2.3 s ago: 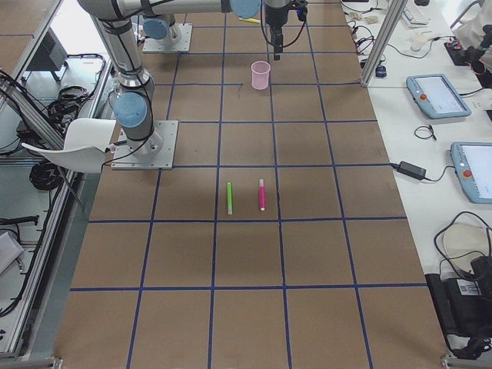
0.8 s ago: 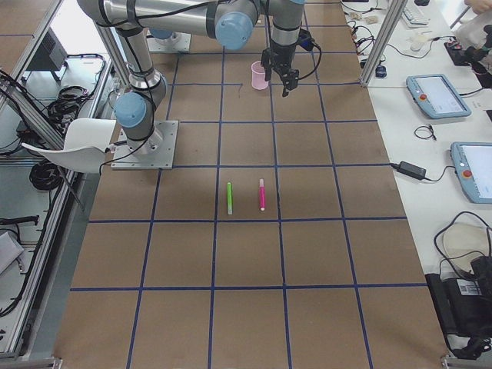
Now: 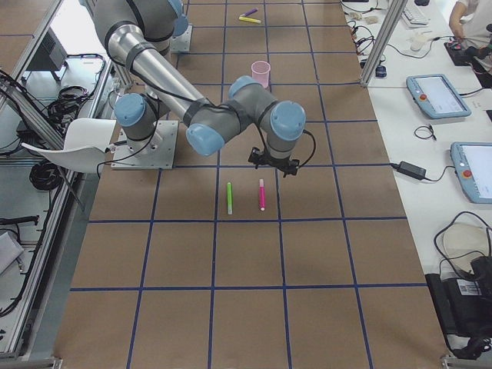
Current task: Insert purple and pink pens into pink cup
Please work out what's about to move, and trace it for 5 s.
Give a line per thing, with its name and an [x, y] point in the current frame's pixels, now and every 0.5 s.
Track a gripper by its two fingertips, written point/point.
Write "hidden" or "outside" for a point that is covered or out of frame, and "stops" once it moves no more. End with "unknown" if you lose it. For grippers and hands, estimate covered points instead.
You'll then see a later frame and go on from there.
pink pen: [262, 194] hidden hidden hidden hidden hidden hidden hidden [283, 136] [279, 83] [271, 73]
right gripper: [255, 167]/[286, 176] [253, 178]/[281, 185] [252, 190]/[276, 195] [252, 196]/[272, 199] [254, 197]/[270, 199] [257, 198]/[267, 199] [259, 197]/[266, 198] [268, 173]/[274, 174] [280, 138]/[286, 139] [276, 83]/[282, 84] [269, 71]/[274, 72]

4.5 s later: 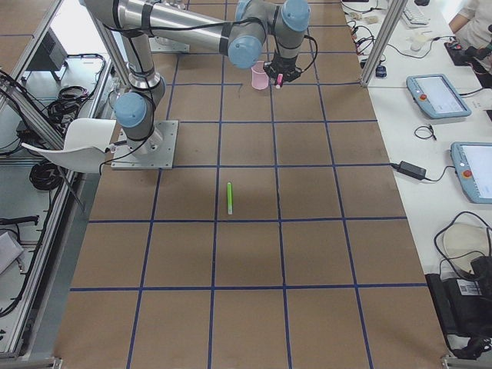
pink pen: [279, 80] [271, 72] [263, 65] [260, 65] [261, 72] stops
purple pen: hidden hidden hidden hidden hidden hidden hidden [285, 29] [275, 41] [266, 53] [261, 62]
right gripper: [276, 79]/[282, 81] [268, 70]/[274, 71] [260, 61]/[265, 61] [257, 59]/[264, 59] [257, 62]/[269, 62] [258, 60]/[273, 64] [261, 55]/[275, 63] [264, 51]/[277, 63] [265, 53]/[274, 61] [267, 54]/[271, 60] [268, 55]/[269, 59]
left gripper: outside outside outside outside outside outside outside [289, 22]/[292, 25] [279, 34]/[282, 37] [270, 46]/[273, 49] [265, 54]/[268, 57]

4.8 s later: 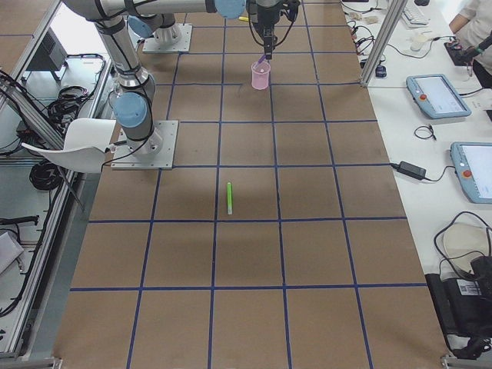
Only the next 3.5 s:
left gripper: [264, 54]/[268, 56] [265, 55]/[269, 57] [266, 56]/[270, 58] [267, 58]/[271, 59] [267, 53]/[270, 56] [268, 49]/[269, 53] [268, 45]/[269, 49] [268, 42]/[269, 46]

